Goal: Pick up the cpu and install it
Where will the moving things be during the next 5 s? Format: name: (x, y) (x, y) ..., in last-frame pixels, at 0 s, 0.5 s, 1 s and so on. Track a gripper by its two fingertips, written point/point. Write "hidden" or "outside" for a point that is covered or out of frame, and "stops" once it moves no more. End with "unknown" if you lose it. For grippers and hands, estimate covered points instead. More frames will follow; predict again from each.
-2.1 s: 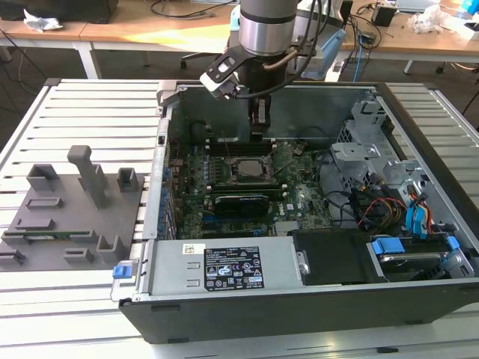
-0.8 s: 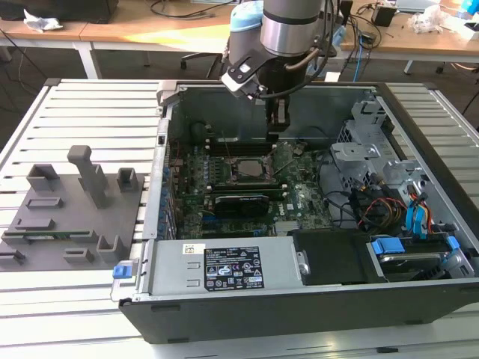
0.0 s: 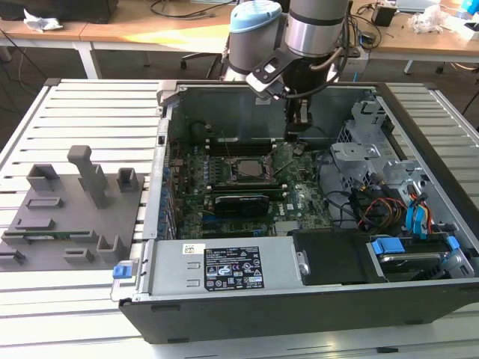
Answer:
gripper: (290, 141)/(290, 141) (294, 141)/(294, 141) (297, 141)/(297, 141) (298, 142)/(298, 141) (301, 145)/(301, 144) (300, 148)/(300, 148) (301, 151)/(301, 151) (299, 155)/(299, 154) (299, 154)/(299, 154) (298, 155)/(298, 154) (292, 154)/(292, 154)

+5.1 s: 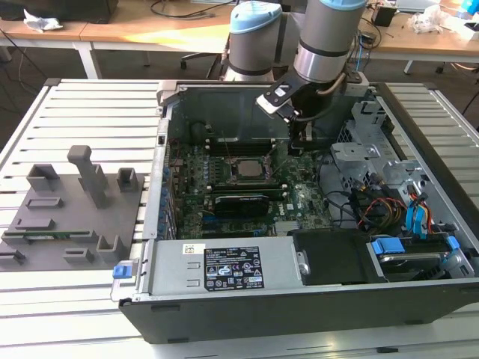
metal CPU socket locking lever: (279, 166) (273, 160) (269, 157) (267, 156) (268, 160) (269, 165) stops
gripper: (291, 154)/(291, 154) (284, 154)/(284, 154) (278, 154)/(278, 154) (276, 154)/(276, 154) (273, 155)/(273, 154) (273, 155)/(273, 154) (273, 155)/(273, 155) (272, 157)/(272, 157) (269, 159)/(269, 158) stops

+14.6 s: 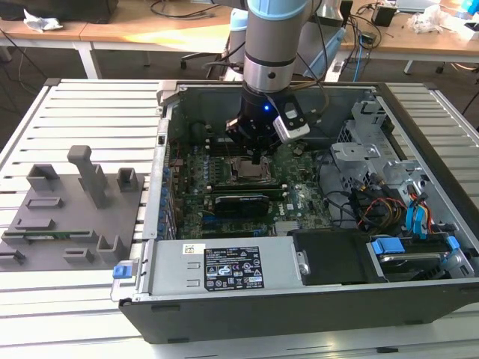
thin metal CPU socket lever: (228, 150) (228, 150) (228, 150) (228, 150) (228, 150) (228, 150) (228, 152) (228, 155) (229, 157) (229, 160) (230, 163)
gripper: (255, 163)/(255, 163) (255, 163)/(255, 163) (254, 163)/(253, 163) (252, 163)/(252, 163) (252, 163)/(252, 163) (251, 163)/(251, 163) (246, 165)/(246, 165) (241, 166)/(241, 166) (237, 166)/(237, 166) (236, 167)/(235, 167) (232, 167)/(231, 167)

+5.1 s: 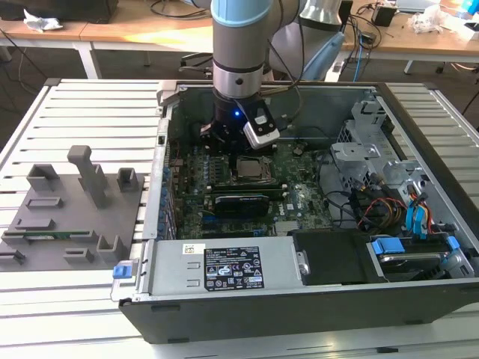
gripper: (231, 167)/(231, 167) (231, 168)/(231, 168) (234, 168)/(234, 168) (234, 171)/(234, 171) (234, 172)/(234, 172) (234, 172)/(234, 172) (234, 171)/(234, 171) (235, 168)/(234, 168) (235, 162)/(235, 162) (235, 162)/(235, 162) (240, 162)/(240, 162)

